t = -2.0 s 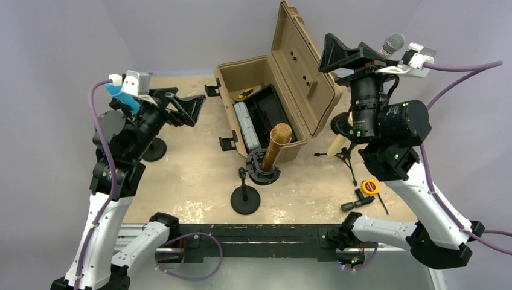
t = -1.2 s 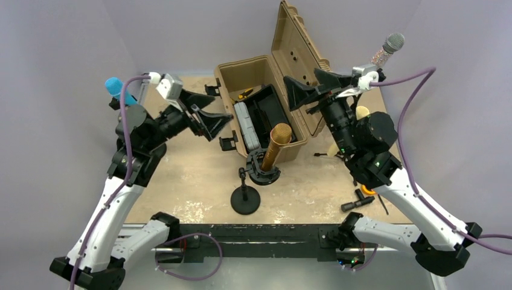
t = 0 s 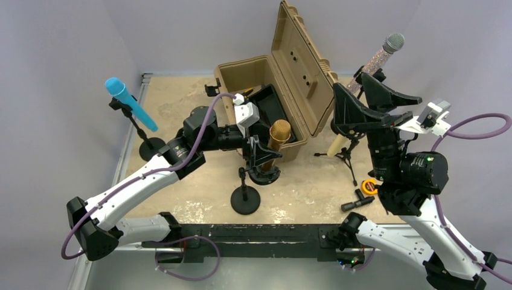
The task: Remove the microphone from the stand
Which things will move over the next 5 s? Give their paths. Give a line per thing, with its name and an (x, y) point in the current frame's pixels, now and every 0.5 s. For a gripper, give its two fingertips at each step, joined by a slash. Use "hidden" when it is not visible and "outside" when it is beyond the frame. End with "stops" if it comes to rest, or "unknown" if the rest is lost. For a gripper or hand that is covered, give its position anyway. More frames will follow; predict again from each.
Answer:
gold microphone: (275, 144) (257, 132) (239, 120) (209, 105) (207, 126) (208, 148) (215, 149) (219, 151) stops
robot's left gripper: (277, 134)/(282, 154) (278, 134)/(280, 143) (276, 125)/(278, 135) (207, 92)/(216, 96) (191, 128)/(199, 125) (203, 142)/(210, 138) (211, 144)/(217, 141) (214, 145)/(223, 141) (210, 148)/(224, 141) (190, 142)/(206, 134) (227, 141)/(235, 144)
robot's right gripper: (335, 81)/(362, 72) (332, 82)/(360, 73) (331, 82)/(359, 73) (327, 84)/(354, 75) (322, 84)/(350, 74) (316, 84)/(344, 75) (312, 85)/(340, 75) (317, 86)/(345, 77) (316, 87)/(344, 77) (309, 86)/(337, 76) (295, 86)/(322, 76)

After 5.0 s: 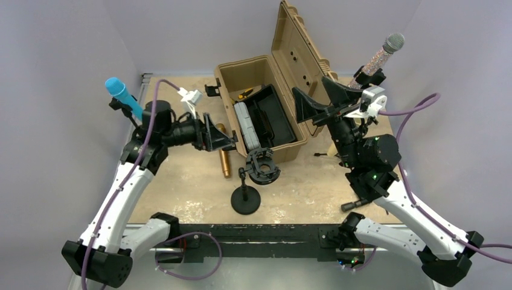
robot's left gripper: (224, 138)/(233, 141) (236, 159)/(240, 164) (241, 166)/(244, 170) (242, 166)/(244, 169) (243, 175)/(245, 177) (244, 180)/(246, 182) (233, 173)/(244, 182) (237, 175)/(250, 190) (244, 179)/(249, 186) (244, 177)/(250, 184) (237, 163)/(254, 181)

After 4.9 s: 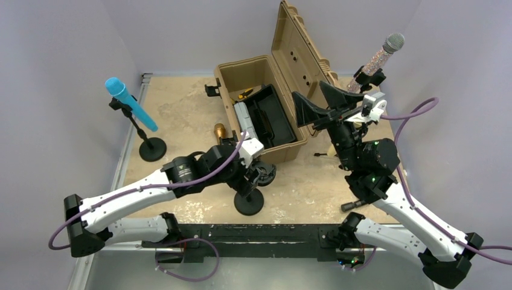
blue microphone: (131, 104) (131, 104) (131, 104) (131, 104) (131, 104) (132, 105) (150, 118) (172, 135) (180, 144) stops
black stand with clip: (139, 131) (139, 131) (139, 131) (139, 131) (139, 131) (140, 131) (162, 141) (184, 147) (193, 152) stops
robot's left gripper: (240, 166)/(256, 184) (194, 122)/(220, 133) (128, 108)/(161, 100) (95, 105)/(123, 86) (104, 99)/(127, 84) (111, 96)/(124, 87) (127, 103)/(142, 96) (158, 115)/(173, 115) (173, 126)/(187, 131) (168, 120)/(194, 125) (163, 123)/(190, 122)
robot's right gripper: (295, 91)/(321, 80) (297, 92)/(322, 82) (294, 92)/(320, 81) (286, 94)/(311, 82) (285, 94)/(310, 82) (280, 94)/(305, 81) (266, 95)/(289, 80) (241, 101)/(259, 82) (207, 122)/(216, 96) (199, 128)/(206, 101) (207, 115)/(220, 92)

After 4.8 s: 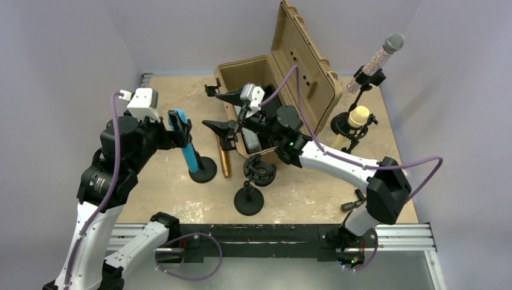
blue microphone: (185, 142) (184, 149) (182, 156) (182, 160) (182, 160) (182, 160) (178, 152) (157, 138) (134, 124) (137, 114) (140, 109)
black stand with clip: (196, 153) (196, 158) (195, 164) (195, 167) (196, 166) (197, 165) (196, 163) (196, 163) (196, 163) (196, 163) (191, 170)
robot's left gripper: (164, 123)/(190, 125) (168, 118)/(193, 114) (174, 123)/(189, 125) (192, 137)/(203, 148) (194, 137)/(204, 149) (193, 136)/(204, 148) (188, 135)/(199, 147) (180, 111)/(193, 124) (99, 101)/(121, 104) (130, 79)/(149, 77) (106, 82)/(124, 75)
robot's right gripper: (203, 120)/(215, 96) (209, 114)/(224, 91) (208, 119)/(221, 95) (202, 153)/(199, 126) (196, 157)/(190, 134) (193, 153)/(191, 146) (192, 153)/(189, 143) (189, 149)/(187, 139) (187, 146)/(185, 136) (187, 146)/(186, 137) (186, 156)/(183, 146)

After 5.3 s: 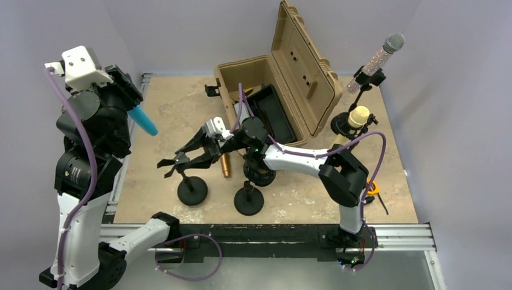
blue microphone: (131, 107) (139, 105) (150, 108) (162, 111) (176, 119) (196, 135) (210, 147) (215, 149) stops
black stand with clip: (186, 179) (190, 185) (192, 186) (195, 188) stops
robot's left gripper: (109, 80)/(127, 73) (117, 78)/(134, 73) (129, 77)/(146, 73) (142, 83)/(156, 78) (169, 100)/(180, 95) (195, 125)/(203, 120) (206, 134)/(215, 129) (203, 135)/(218, 128) (195, 122)/(213, 115) (188, 107)/(207, 101) (178, 100)/(200, 96)
robot's right gripper: (180, 165)/(176, 155) (182, 173)/(178, 163) (186, 177)/(183, 167) (187, 179)/(182, 162) (190, 177)/(184, 144) (204, 167)/(204, 128) (210, 166)/(211, 127) (209, 166)/(211, 127) (202, 160)/(206, 126) (188, 167)/(191, 144) (173, 170)/(175, 151)

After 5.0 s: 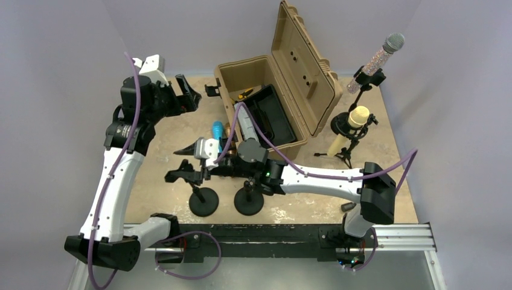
robot's right gripper: (171, 173)/(174, 154) (170, 177)/(174, 157) (171, 173)/(173, 162) (170, 174)/(171, 165) (177, 182)/(178, 173) (173, 181)/(174, 171) (180, 186)/(182, 177) (179, 193)/(182, 171) (183, 189)/(190, 161) (183, 187)/(187, 161) (178, 177)/(179, 168)

